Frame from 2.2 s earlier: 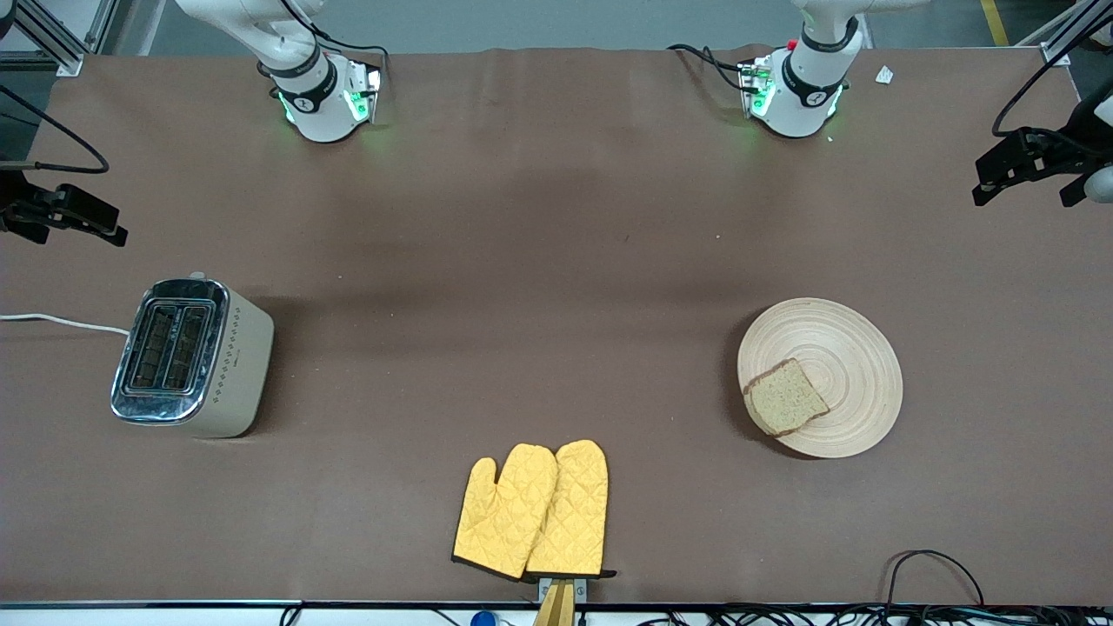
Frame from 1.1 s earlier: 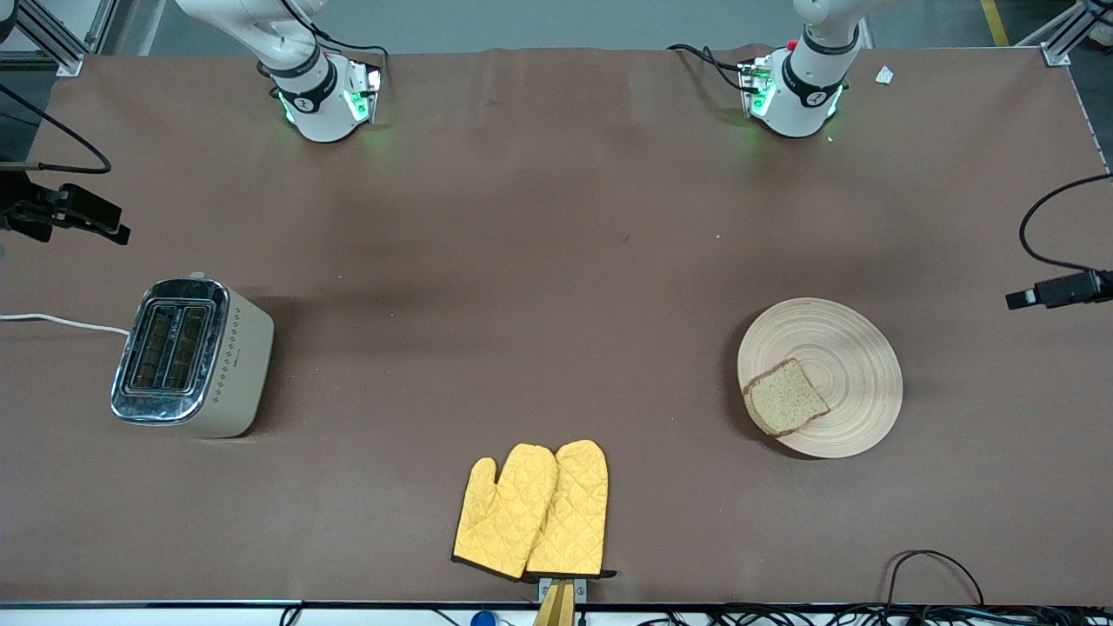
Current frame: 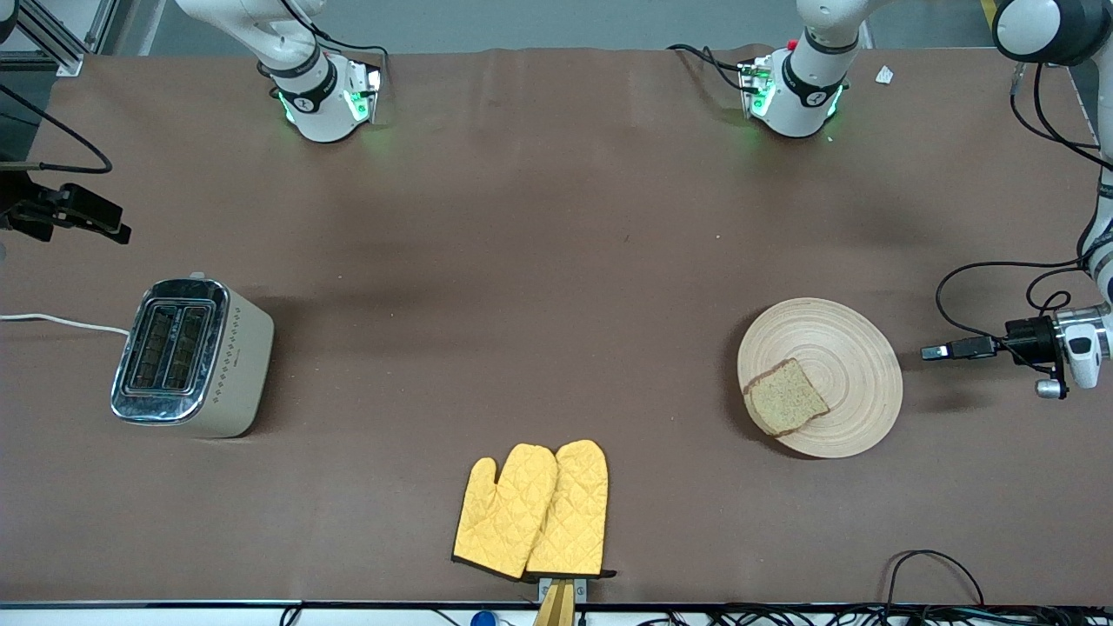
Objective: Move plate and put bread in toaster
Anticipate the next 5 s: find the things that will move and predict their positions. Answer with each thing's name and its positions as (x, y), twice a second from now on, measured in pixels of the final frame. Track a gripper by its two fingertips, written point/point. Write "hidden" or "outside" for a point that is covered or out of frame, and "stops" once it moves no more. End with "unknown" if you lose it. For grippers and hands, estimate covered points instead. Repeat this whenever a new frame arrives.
round wooden plate: (819, 377) (819, 377) (819, 377) (819, 377) (767, 369) (704, 359) (595, 335) (530, 325) (515, 325) stops
slice of bread: (786, 398) (786, 398) (786, 398) (786, 398) (729, 385) (660, 369) (550, 343) (488, 332) (475, 332) stops
robot's left gripper: (922, 356)/(925, 357) (900, 361)/(903, 362) (886, 366)/(887, 366) (873, 366)/(873, 367) (859, 372)/(859, 373) (788, 371)/(789, 373) (634, 337)/(635, 338) (576, 333)/(578, 334) (570, 340)/(580, 346) (674, 402)/(699, 399) (763, 334)/(814, 328)
robot's right gripper: (54, 235)/(126, 238) (55, 235)/(127, 238) (55, 235)/(127, 238) (76, 237)/(148, 237) (77, 240)/(150, 240) (95, 252)/(168, 251) (208, 303)/(270, 302) (269, 332)/(322, 332) (316, 351)/(365, 350) (371, 348)/(418, 343) (400, 345)/(444, 338)

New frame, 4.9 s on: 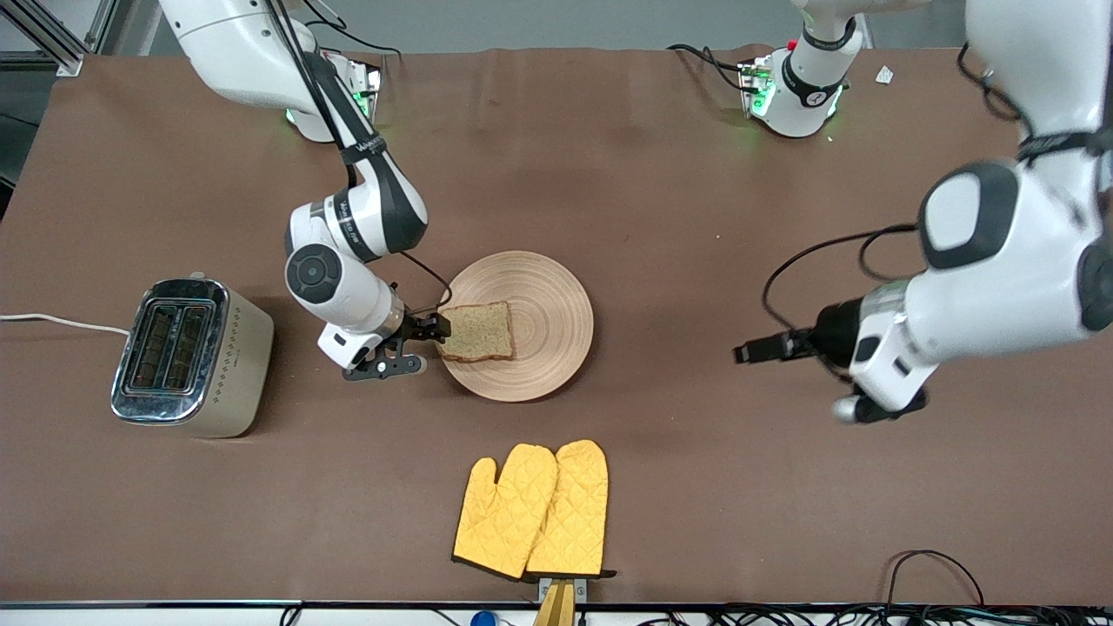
slice of bread: (475, 332) (475, 332) (475, 332) (475, 332) (475, 332) (475, 332) (475, 332) (475, 332) (461, 324) (393, 333) (289, 352)
robot's left gripper: (733, 356)/(778, 349) (877, 283)/(946, 279) (953, 218)/(1032, 219) (947, 222)/(1025, 223) (946, 223)/(1023, 224) (947, 225)/(1024, 225) (949, 223)/(1026, 222) (970, 225)/(1050, 221) stops
robot's right gripper: (395, 345)/(440, 339) (410, 345)/(448, 339) (416, 343)/(445, 338) (422, 343)/(444, 339) (426, 342)/(442, 339) (431, 340)/(447, 337) (432, 340)/(446, 338) (438, 339)/(439, 339) (425, 322)/(426, 322) (370, 326)/(371, 326) (248, 337)/(250, 337)

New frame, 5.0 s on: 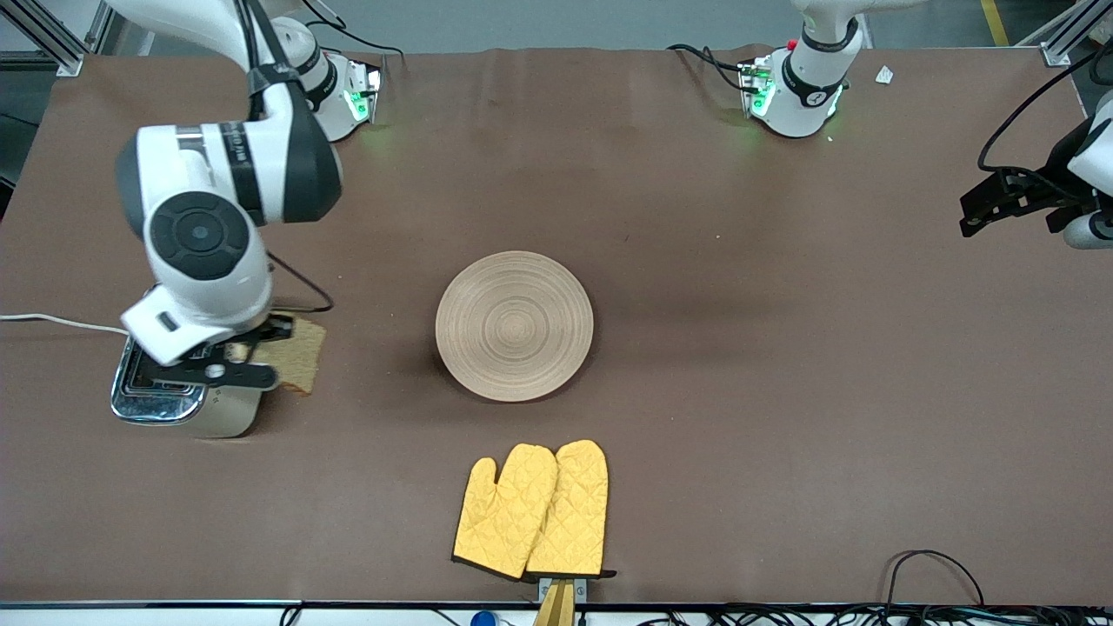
slice of bread: (285, 353) (193, 353) (159, 351) (161, 347) (163, 344) (166, 345) (174, 352) (178, 355) (176, 356) hidden hidden
robot's right gripper: (243, 338)/(244, 338) (124, 341)/(126, 341) (94, 343)/(96, 343) (84, 335)/(85, 335) (93, 329)/(95, 329) (112, 332)/(114, 332) (120, 334)/(122, 334) (137, 339)/(139, 339) (133, 358)/(134, 358) (146, 357)/(151, 357) (145, 360)/(201, 363)

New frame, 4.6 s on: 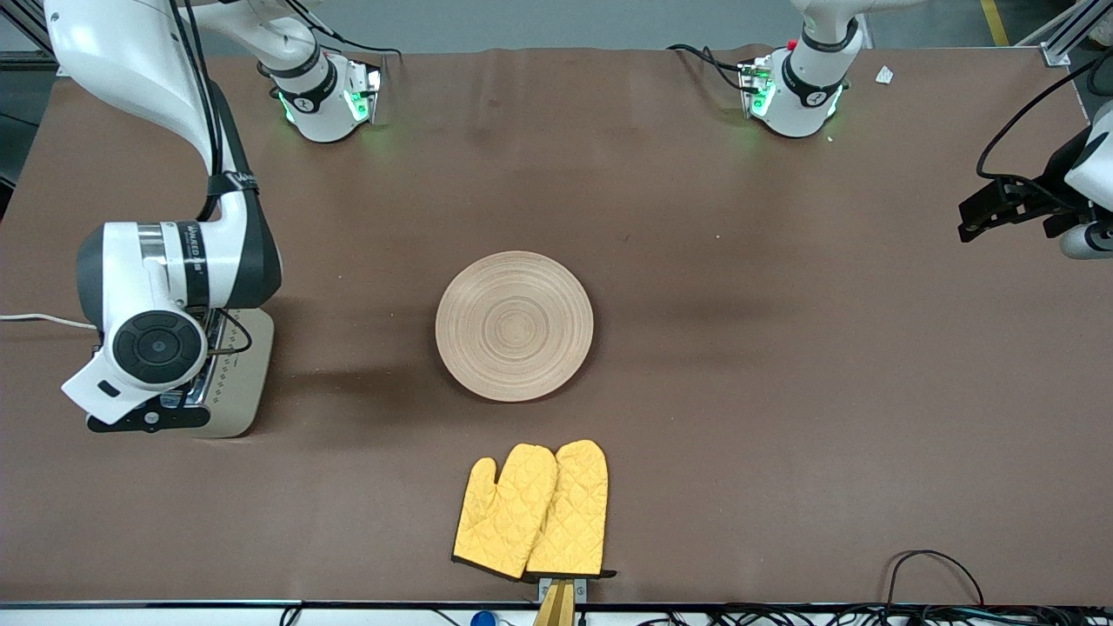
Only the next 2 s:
robot's left gripper: (965, 235)/(1043, 231) (965, 235)/(1042, 231) (965, 235)/(1043, 232) (942, 233)/(1020, 233) (925, 228)/(1004, 234)
robot's right gripper: (145, 357)/(158, 357) (131, 362)/(197, 366) (25, 314)/(99, 328) (36, 277)/(105, 289) (43, 238)/(111, 244)

